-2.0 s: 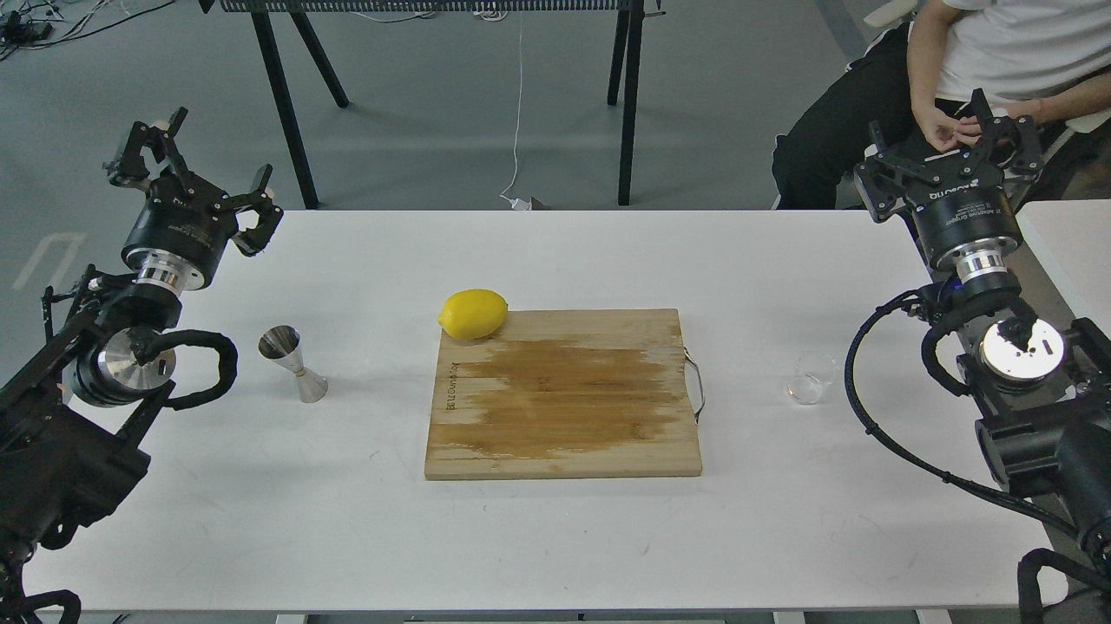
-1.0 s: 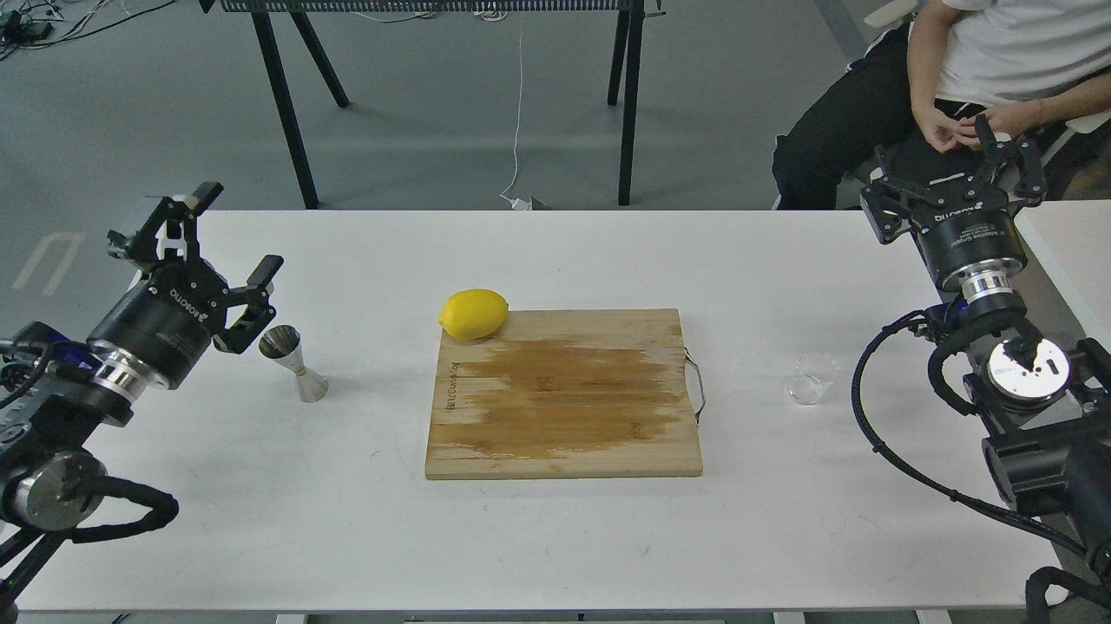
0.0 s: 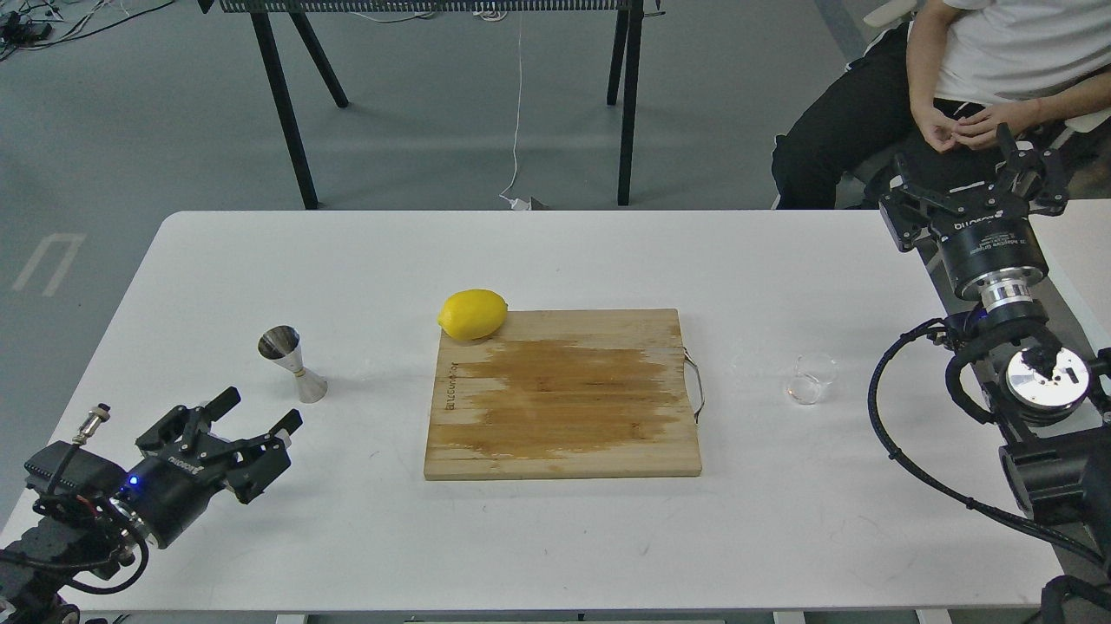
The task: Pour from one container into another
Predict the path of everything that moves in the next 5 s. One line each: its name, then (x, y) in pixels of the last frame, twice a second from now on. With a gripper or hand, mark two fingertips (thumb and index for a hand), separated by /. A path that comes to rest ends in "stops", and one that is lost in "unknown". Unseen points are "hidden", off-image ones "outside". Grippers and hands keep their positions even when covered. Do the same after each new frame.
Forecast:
steel jigger: (293, 364) (293, 364) (293, 364) (293, 364) (326, 333) (381, 282) (446, 235) (555, 286) (568, 326) (581, 366) (575, 364)
robot's left gripper: (300, 418)/(246, 396) (317, 393)/(268, 375) (335, 377)/(298, 365) (335, 366)/(306, 358) (319, 361)/(309, 358) (320, 346)/(315, 344) (486, 236)/(482, 231) (579, 344)/(576, 338) (585, 373)/(576, 358) (599, 388)/(577, 353) (588, 405)/(557, 356)
robot's right gripper: (1001, 128)/(906, 155) (1004, 125)/(908, 153) (1012, 123)/(915, 151) (1006, 120)/(910, 149) (1007, 114)/(910, 143) (1011, 113)/(914, 142) (1065, 129)/(963, 158) (1109, 122)/(1001, 152) stops

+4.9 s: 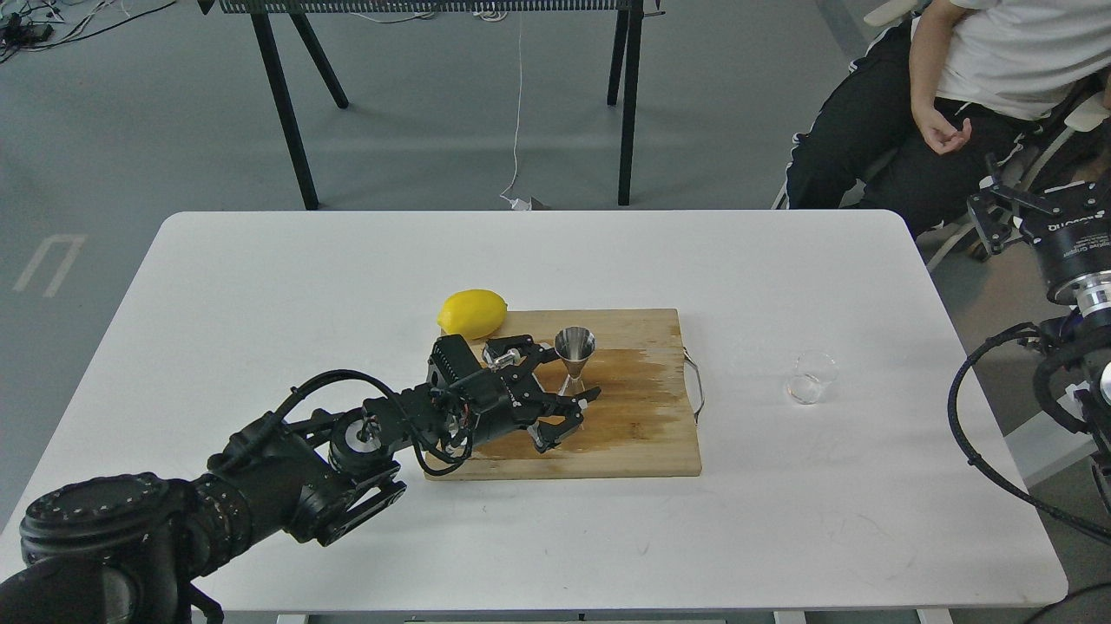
small clear glass cup: (809, 378) (809, 378) (809, 378) (809, 378) (809, 378) (809, 378) (809, 378) (809, 378) (809, 378) (816, 377) (781, 329)
robot's left gripper: (596, 401)/(566, 354) (502, 444)/(470, 391) (437, 247)/(394, 240) (266, 73)/(301, 136) (223, 87)/(288, 147) (209, 94)/(276, 152) (203, 102)/(268, 160) (205, 105)/(269, 162) (196, 99)/(262, 157) stops
robot's right gripper: (1107, 123)/(999, 153) outside/(1022, 150) outside/(1020, 241) (1087, 341)/(991, 353) (981, 411)/(899, 412) (909, 399)/(836, 406) (866, 404)/(800, 415) (860, 382)/(797, 392) (848, 369)/(793, 376) (828, 364)/(804, 367) (802, 318)/(780, 323)

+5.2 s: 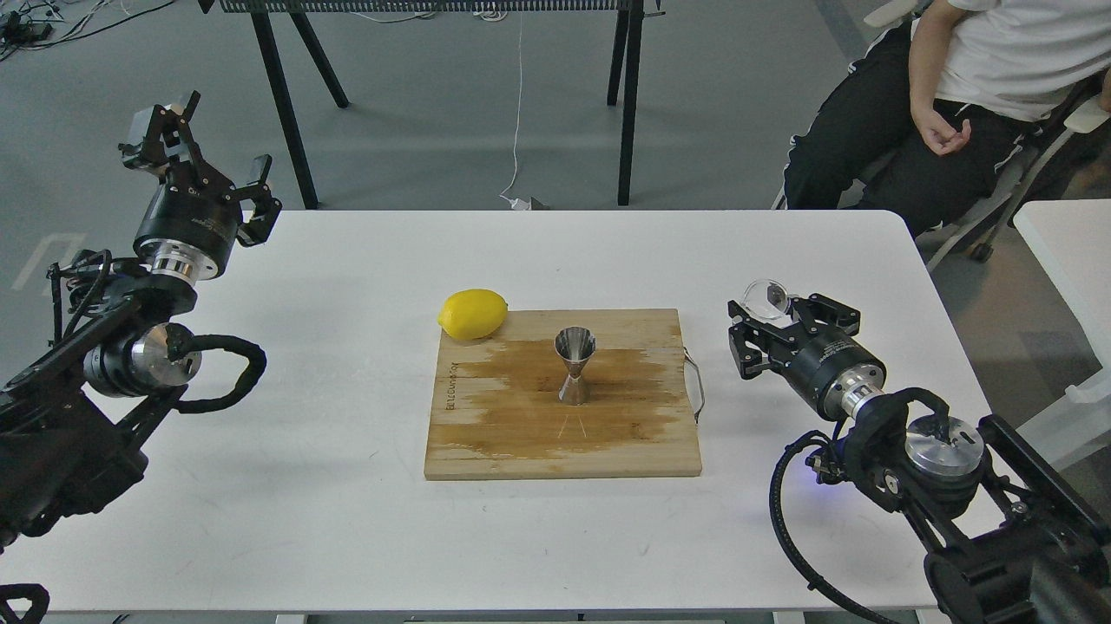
small clear glass cup: (764, 307) (670, 283) (608, 282) (596, 292) (597, 291) (596, 291) (586, 299) (589, 297) (579, 298) (576, 297) (584, 292)
robot's right gripper: (764, 292)/(742, 300) (664, 255)/(646, 271) (612, 252)/(602, 273) (595, 263)/(589, 285) (604, 256)/(601, 277) (587, 256)/(588, 277) (586, 266)/(589, 285) (583, 267)/(588, 285) (570, 273)/(576, 289) (560, 279)/(568, 294) (570, 273)/(580, 285)

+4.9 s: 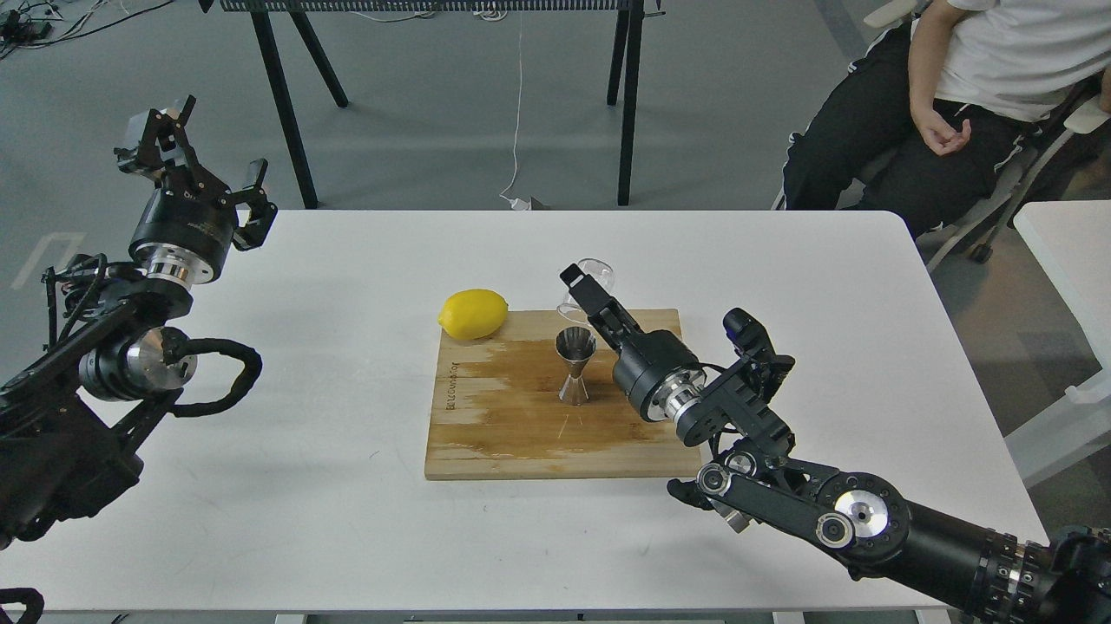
small clear glass cup: (585, 291) (571, 300) (599, 260) (732, 251) (780, 296) (818, 349) (827, 369) stops
human hand on the left: (969, 121)/(962, 142) (969, 121)/(962, 142) (969, 121)/(962, 142) (971, 118)/(964, 140) (965, 122)/(958, 143) (956, 124)/(948, 146) (951, 127)/(942, 149) stops
robot's left gripper: (192, 102)/(257, 160) (190, 98)/(256, 156) (175, 93)/(242, 152) (168, 90)/(235, 150) (171, 91)/(238, 151) (171, 90)/(238, 150) (185, 94)/(251, 153) stops
robot's right gripper: (570, 274)/(579, 286) (554, 284)/(565, 294) (591, 236)/(595, 254) (738, 223)/(721, 241) (809, 308)/(788, 315) (827, 352)/(806, 355) (835, 362)/(806, 366) (847, 365)/(802, 371) (849, 375)/(809, 380) (847, 368)/(810, 372) (850, 364)/(807, 370)

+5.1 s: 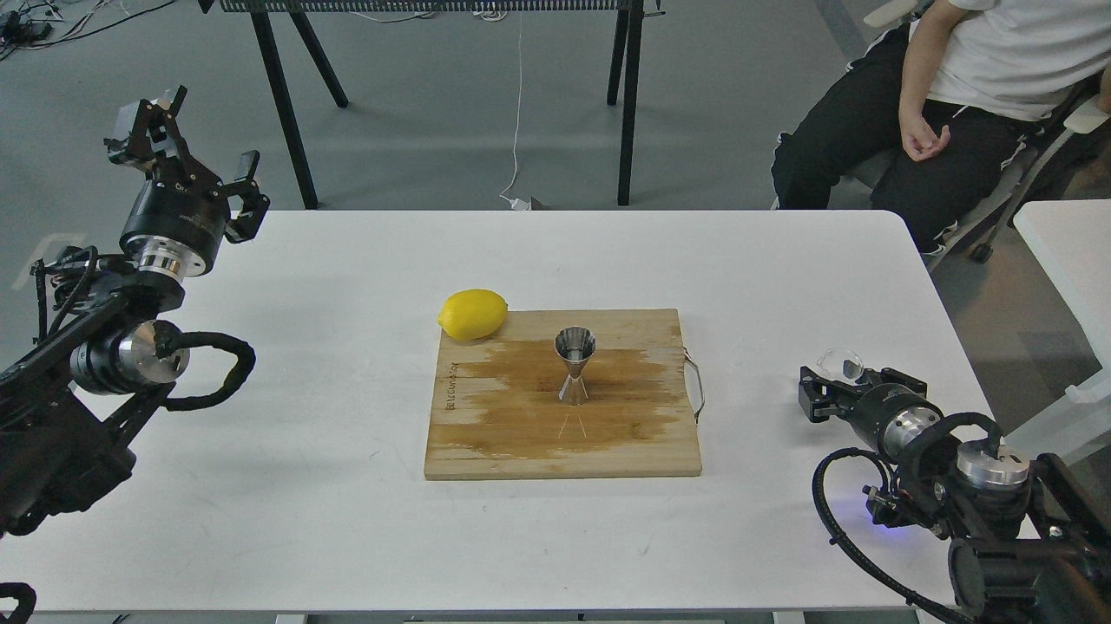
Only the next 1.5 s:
robot's right gripper: (851, 365)/(807, 371) (856, 364)/(806, 371) (909, 255)/(836, 277) (967, 97)/(875, 140)

